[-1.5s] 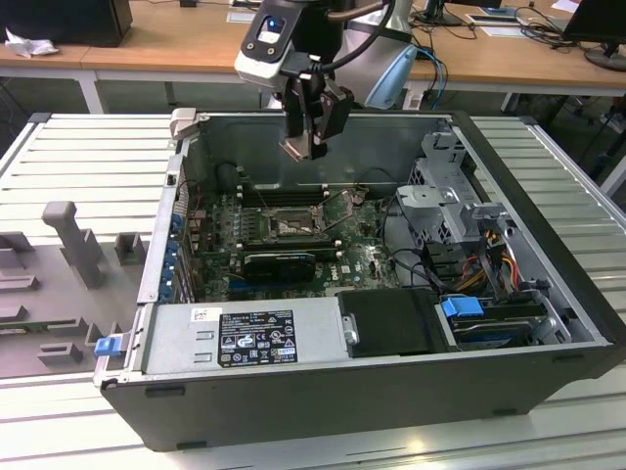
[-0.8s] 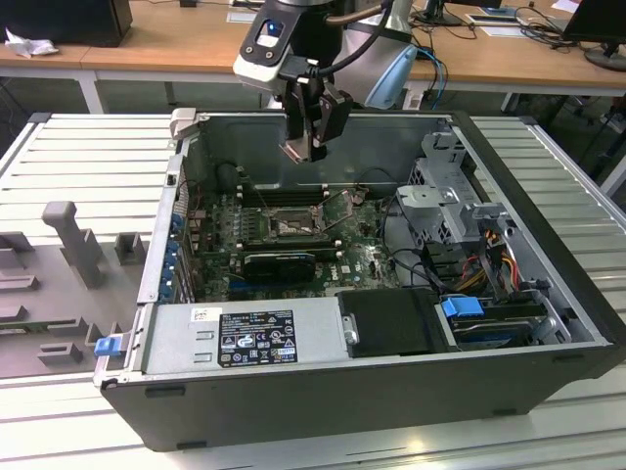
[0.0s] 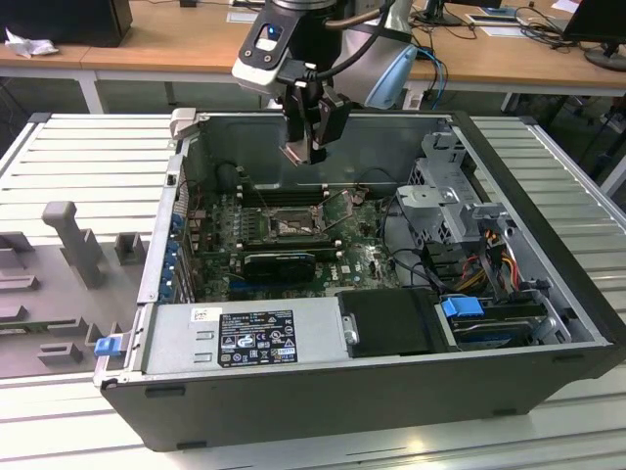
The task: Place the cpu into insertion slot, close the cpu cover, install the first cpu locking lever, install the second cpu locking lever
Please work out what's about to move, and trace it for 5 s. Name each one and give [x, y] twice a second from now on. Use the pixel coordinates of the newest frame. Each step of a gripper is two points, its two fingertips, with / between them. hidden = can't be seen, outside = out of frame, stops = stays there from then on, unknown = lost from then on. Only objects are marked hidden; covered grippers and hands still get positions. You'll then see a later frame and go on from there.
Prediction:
silver CPU chip: [302, 150] [302, 151] [302, 153] [302, 154] [303, 155] [303, 157] [303, 158] [303, 160] [303, 162] [304, 166] [304, 169]
gripper: [315, 175]/[297, 155] [315, 176]/[297, 156] [315, 177]/[298, 158] [315, 178]/[298, 159] [315, 179]/[298, 160] [314, 181]/[298, 161] [314, 183]/[298, 163] [314, 184]/[298, 164] [314, 187]/[299, 167] [313, 192]/[300, 171] [312, 194]/[301, 173]

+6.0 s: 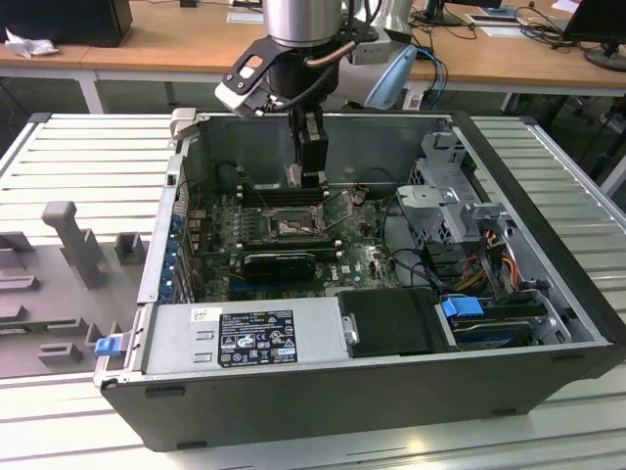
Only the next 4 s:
silver CPU chip: [305, 176] [305, 181] [305, 185] [305, 190] [305, 192] [305, 194] stops
gripper: [310, 200]/[304, 178] [308, 205]/[305, 183] [308, 211]/[305, 189] [308, 214]/[304, 192] [308, 216]/[303, 194] [308, 218]/[303, 196] [308, 220]/[303, 198] stops

